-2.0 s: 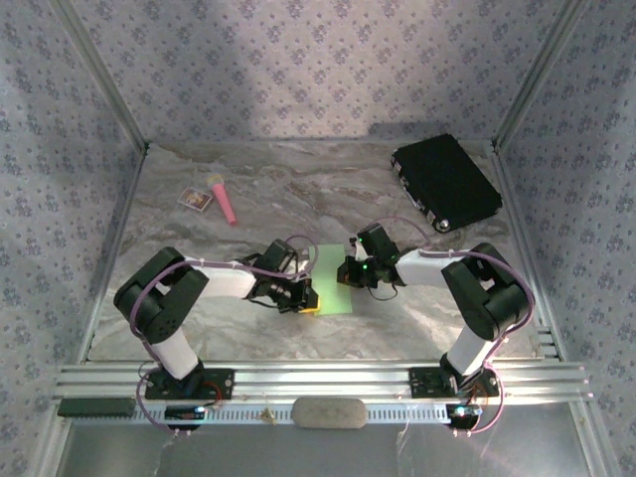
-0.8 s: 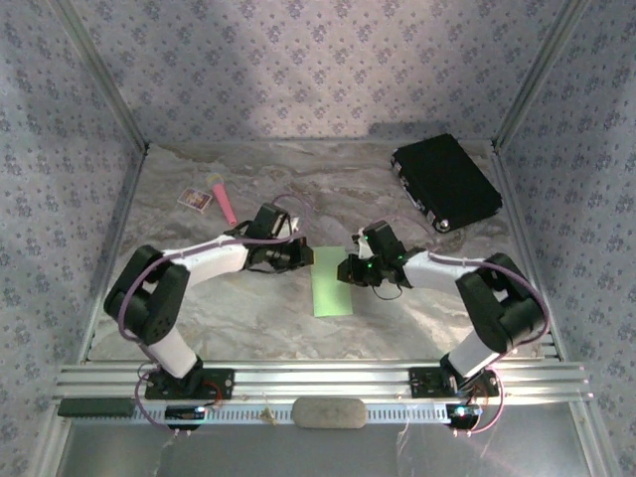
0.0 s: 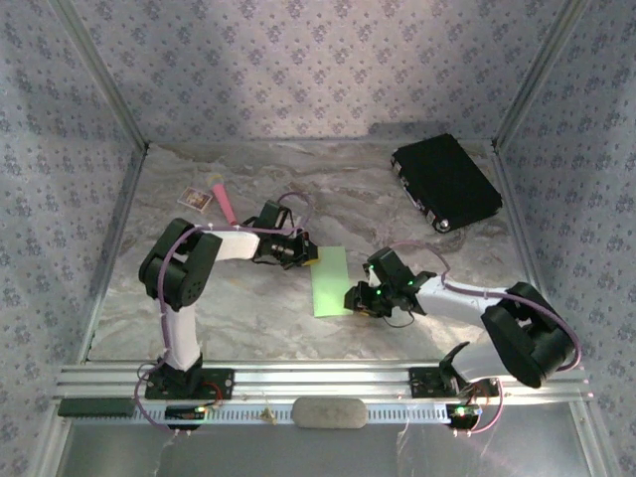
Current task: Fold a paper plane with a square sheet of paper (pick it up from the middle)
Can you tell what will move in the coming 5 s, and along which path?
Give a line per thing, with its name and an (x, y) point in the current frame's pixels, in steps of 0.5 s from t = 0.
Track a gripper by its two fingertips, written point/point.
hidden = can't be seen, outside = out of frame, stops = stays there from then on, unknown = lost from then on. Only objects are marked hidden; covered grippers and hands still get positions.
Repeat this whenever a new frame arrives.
robot's left gripper: (319, 259)/(319, 259) (317, 261)/(317, 261) (317, 261)/(317, 261) (318, 261)/(318, 261) (318, 261)/(318, 260) (311, 252)/(324, 248) (302, 263)/(317, 266) (318, 283)/(333, 293) (334, 294)/(349, 317) (330, 288)/(345, 312) (334, 291)/(342, 305)
robot's right gripper: (346, 306)/(354, 309) (344, 305)/(354, 310) (342, 299)/(351, 304) (337, 289)/(345, 295) (338, 286)/(342, 290) (339, 284)/(339, 284) (339, 279)/(342, 282) stops

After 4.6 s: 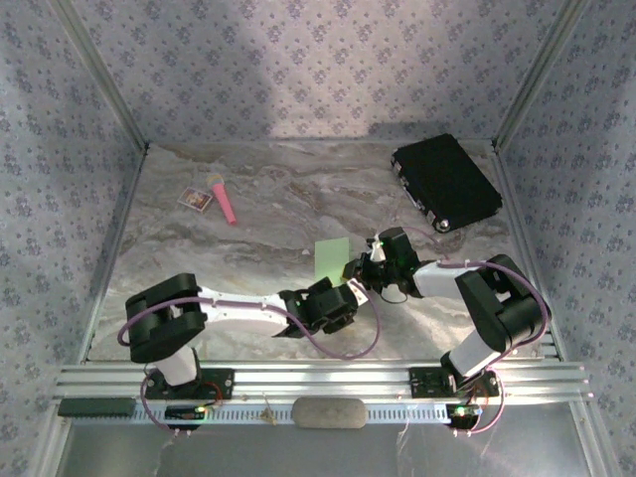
robot's left gripper: (331, 288)/(345, 311) (336, 293)/(342, 303) (340, 295)/(340, 295) (339, 288)/(339, 288) (329, 294)/(329, 294) (329, 291)/(329, 291) (336, 289)/(336, 289) (339, 285)/(339, 285) stops
robot's right gripper: (341, 275)/(343, 277) (341, 275)/(343, 277) (346, 271)/(351, 275) (368, 265)/(374, 270) (352, 292)/(353, 292) (340, 296)/(340, 296) (352, 293)/(352, 293) (342, 290)/(342, 290) stops

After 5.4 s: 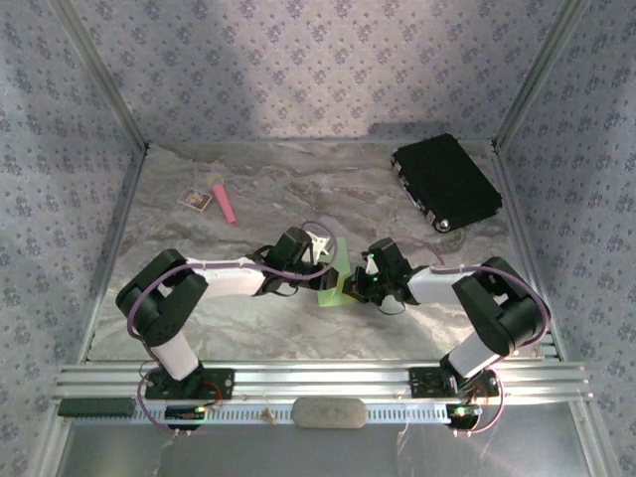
robot's left gripper: (336, 279)/(339, 280) (333, 280)/(333, 280) (328, 276)/(328, 276) stops

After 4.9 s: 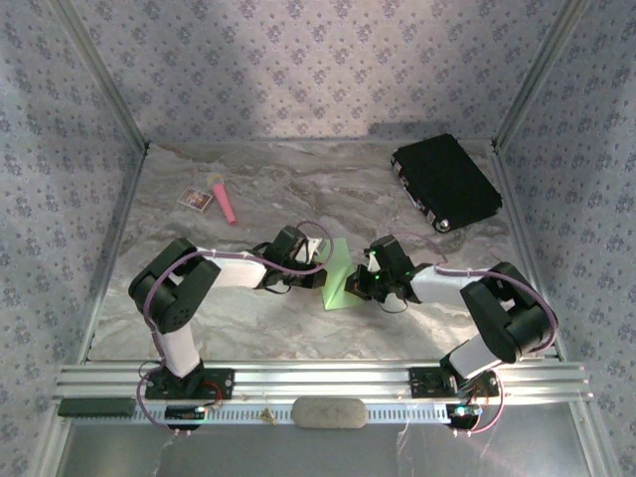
robot's left gripper: (326, 280)/(326, 280) (326, 280)/(326, 280) (327, 280)/(327, 280) (328, 280)/(328, 280) (328, 280)/(328, 280) (328, 280)/(328, 280) (328, 280)/(328, 280) (328, 280)/(328, 280) (321, 275)/(329, 276) (335, 285)/(335, 285) (341, 295)/(341, 295)
robot's right gripper: (345, 289)/(345, 289) (332, 273)/(333, 273) (338, 284)/(338, 285) (338, 274)/(338, 274) (344, 275)/(344, 275) (351, 270)/(352, 270) (341, 265)/(341, 265) (340, 283)/(340, 283) stops

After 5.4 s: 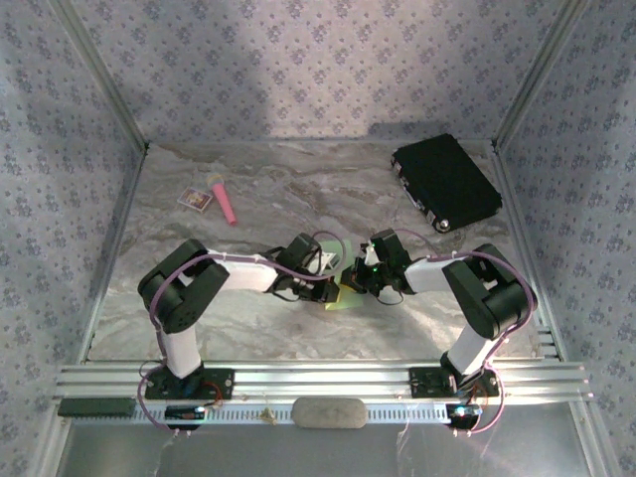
robot's right gripper: (340, 283)/(340, 283) (340, 283)/(340, 283) (340, 282)/(340, 283) (340, 282)/(340, 282) (337, 277)/(338, 278) (352, 272)/(352, 272) (344, 268)/(344, 269) (344, 280)/(344, 280) (344, 280)/(344, 280) (338, 284)/(338, 284) (334, 292)/(334, 292)

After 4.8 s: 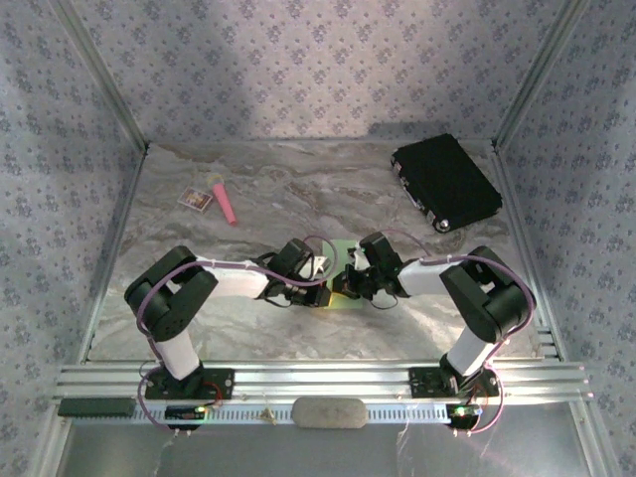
robot's left gripper: (330, 303)/(330, 303) (330, 301)/(330, 301) (331, 300)/(331, 300) (332, 301)/(332, 301) (336, 270)/(340, 271) (338, 285)/(338, 285) stops
robot's right gripper: (331, 290)/(331, 290) (337, 288)/(337, 289) (350, 276)/(350, 277) (365, 268)/(366, 269) (371, 286)/(372, 287) (362, 293)/(366, 296) (356, 297)/(363, 301) (349, 292)/(358, 298) (348, 276)/(358, 283) (351, 273)/(357, 278) (353, 274)/(356, 277)

